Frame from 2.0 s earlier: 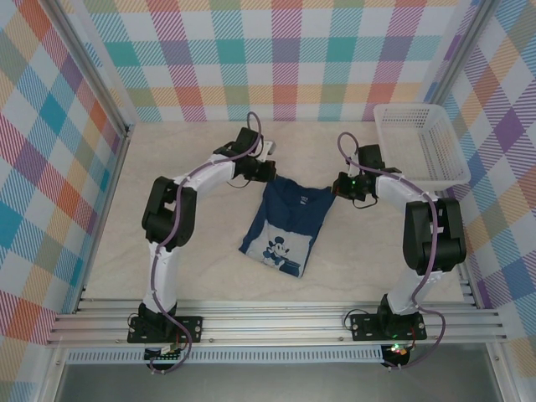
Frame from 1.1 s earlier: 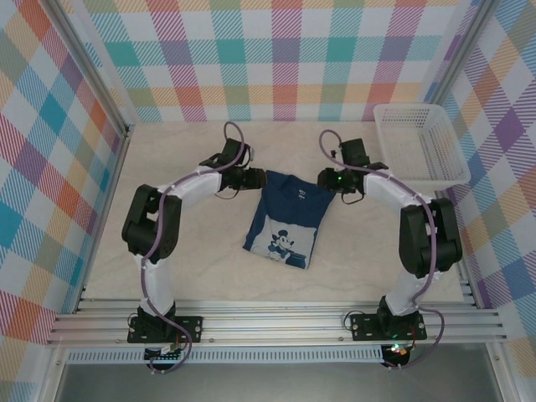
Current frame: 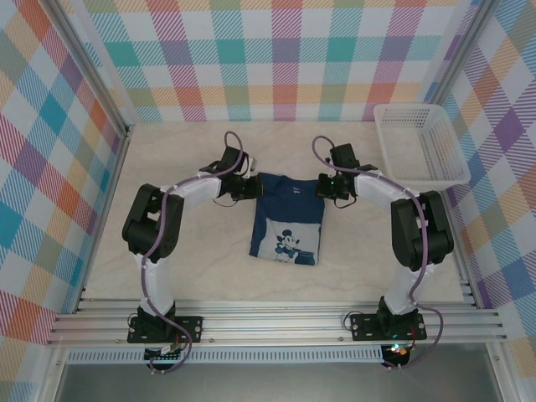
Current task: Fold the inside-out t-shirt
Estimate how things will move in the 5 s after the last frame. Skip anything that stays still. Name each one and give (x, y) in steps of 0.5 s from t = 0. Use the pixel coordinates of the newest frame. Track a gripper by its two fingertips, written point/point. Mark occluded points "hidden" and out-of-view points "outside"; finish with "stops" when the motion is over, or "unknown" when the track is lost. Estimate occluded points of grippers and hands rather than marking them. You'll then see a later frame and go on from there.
navy cartoon-print t-shirt: (288, 219) (287, 219) (287, 219) (287, 219) (287, 219) (287, 219) (286, 217) (285, 213) (281, 162) (281, 176) (283, 204)
robot's left gripper: (259, 192)/(259, 192) (246, 193)/(256, 191) (252, 186)/(265, 185) (255, 187)/(268, 186) (249, 171)/(266, 168) (259, 182)/(273, 179) (268, 187)/(273, 186) (267, 182)/(268, 181) (256, 127)/(257, 127) (257, 159)/(258, 159) (258, 195)/(259, 195)
robot's right gripper: (321, 191)/(321, 191) (316, 194)/(323, 195) (314, 187)/(323, 188) (311, 183)/(321, 184) (316, 178)/(332, 181) (303, 185)/(316, 189) (301, 186)/(307, 188) (300, 182)/(301, 182) (297, 126)/(298, 127) (301, 164)/(302, 164) (304, 182)/(305, 183)

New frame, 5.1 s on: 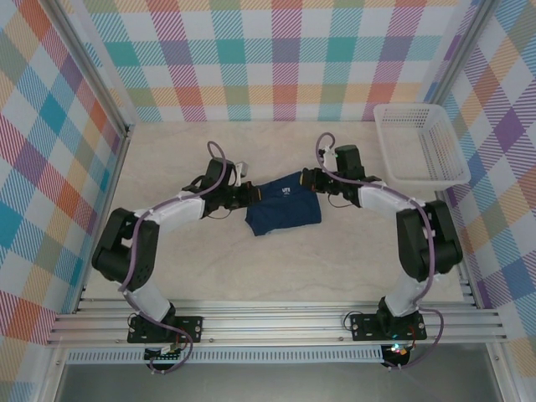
navy cartoon-print t-shirt: (283, 204) (283, 203) (283, 204) (283, 204) (283, 204) (290, 204) (276, 196) (231, 180) (198, 168) (171, 159) (171, 159)
robot's left gripper: (257, 196)/(258, 196) (241, 197)/(251, 193) (243, 194)/(258, 190) (249, 215)/(263, 212) (242, 215)/(262, 208) (262, 209)/(276, 204) (262, 201)/(263, 201) (192, 167)/(194, 168) (149, 149)/(156, 153) (135, 150)/(160, 152) (143, 197)/(171, 185)
robot's right gripper: (302, 179)/(303, 180) (299, 179)/(305, 180) (300, 187)/(310, 187) (298, 205)/(306, 206) (301, 195)/(312, 196) (303, 199)/(314, 200) (310, 197)/(321, 197) (309, 191)/(321, 191) (306, 193)/(318, 193) (317, 188)/(334, 188) (348, 190)/(379, 190)

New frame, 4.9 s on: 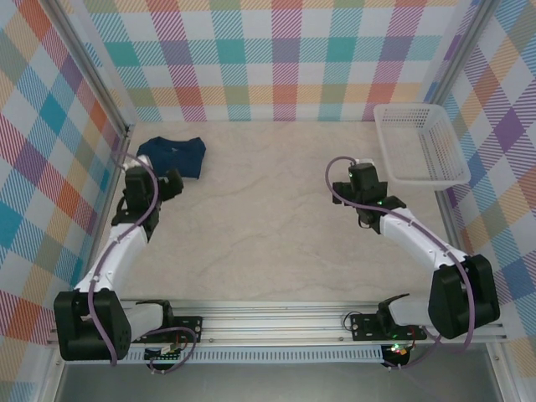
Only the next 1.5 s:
robot's left gripper: (142, 186)/(171, 175) (153, 202)/(181, 193) (163, 203)/(191, 198) (168, 203)/(196, 200)
robot's right gripper: (342, 187)/(373, 187) (355, 193)/(384, 193) stops

